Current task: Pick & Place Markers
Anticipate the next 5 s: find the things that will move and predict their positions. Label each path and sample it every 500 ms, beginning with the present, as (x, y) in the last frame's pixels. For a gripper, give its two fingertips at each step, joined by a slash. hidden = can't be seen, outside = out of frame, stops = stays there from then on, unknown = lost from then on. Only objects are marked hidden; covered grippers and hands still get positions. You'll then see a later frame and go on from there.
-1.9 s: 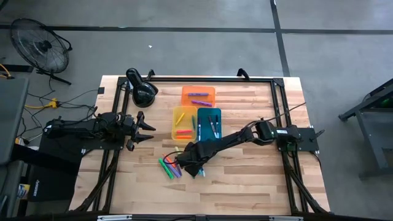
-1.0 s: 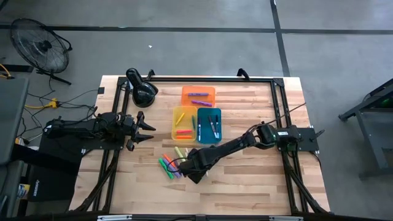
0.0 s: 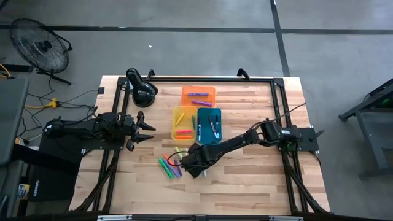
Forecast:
white marker with dark cap: (202, 165) (202, 165) (203, 165) (205, 165) (208, 165) (211, 166) hidden hidden (208, 130) (211, 125) (212, 126)
right gripper: (198, 164)/(206, 160) (198, 164)/(206, 161) (200, 164)/(204, 162) (203, 165)/(206, 162) (206, 166)/(209, 163) (210, 168)/(212, 164) (210, 166)/(213, 162) (204, 153)/(207, 150) (205, 130)/(209, 128) (209, 125)/(213, 123) (209, 125)/(213, 123)

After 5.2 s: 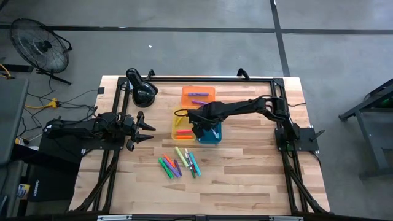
turquoise marker: (195, 164) (195, 164) (195, 164) (195, 164) hidden (195, 164) (198, 163) (202, 162) (202, 162) (203, 163) hidden
right gripper: (209, 125)/(213, 123) (207, 126)/(214, 123) (204, 137)/(212, 134) (201, 147)/(209, 144) (195, 162)/(203, 159) (192, 164)/(199, 160) (195, 163)/(200, 161) (200, 163)/(203, 160) (200, 163)/(203, 160) (200, 164)/(203, 161) (202, 152)/(204, 149)

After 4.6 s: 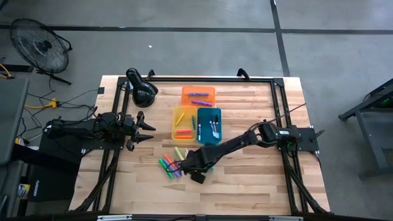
turquoise marker: (203, 163) hidden hidden hidden hidden (194, 91) (197, 94) (200, 97) (201, 99) (201, 99) hidden
right gripper: (201, 165)/(203, 161) (202, 151)/(204, 147) (203, 137)/(205, 132) (204, 115)/(205, 111) (203, 97)/(204, 92) (200, 95)/(201, 91) (200, 97)/(202, 93) (202, 100)/(204, 95) (202, 102)/(205, 95) (200, 102)/(204, 96) (197, 112)/(204, 108)

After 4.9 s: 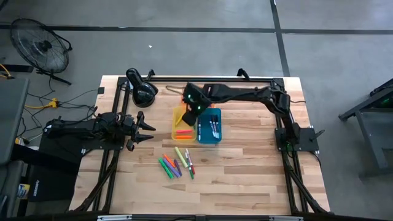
white marker with red cap: (190, 161) (190, 161) (190, 161) (190, 161) (190, 161) (190, 161) (191, 161) (192, 161) (195, 160) (198, 158) (199, 158)
right gripper: (197, 110)/(204, 106) (195, 125)/(203, 121) (194, 139)/(202, 136) (192, 153)/(201, 151) (190, 158)/(198, 156) (189, 158)/(196, 156) (187, 157)/(195, 154) (187, 155)/(194, 153) (190, 155)/(195, 152) (194, 155)/(198, 152) (195, 155)/(199, 153)

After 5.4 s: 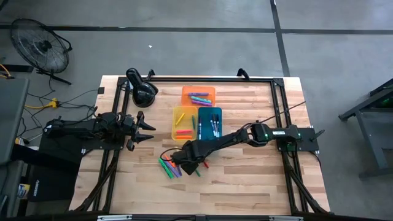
white marker with red cap: (200, 158) (200, 159) (200, 160) (201, 163) (204, 162) (208, 151) (209, 127) (212, 120) (210, 122) (209, 123) (208, 125)
right gripper: (196, 157)/(200, 154) (196, 158)/(200, 155) (197, 160)/(200, 157) (198, 162)/(201, 159) (201, 162)/(203, 158) (205, 151)/(207, 148) (206, 127)/(210, 125) (209, 119)/(213, 117) (208, 121)/(212, 119) (205, 127)/(209, 125) (200, 137)/(206, 134)

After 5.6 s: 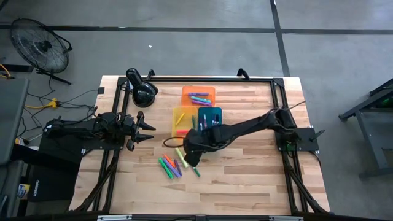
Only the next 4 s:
right gripper: (195, 149)/(203, 145) (190, 157)/(198, 154) (187, 163)/(195, 159) (189, 163)/(195, 160) (191, 163)/(195, 161) (192, 163)/(195, 160) (194, 163)/(197, 159) (196, 160)/(199, 156) (199, 151)/(201, 147)

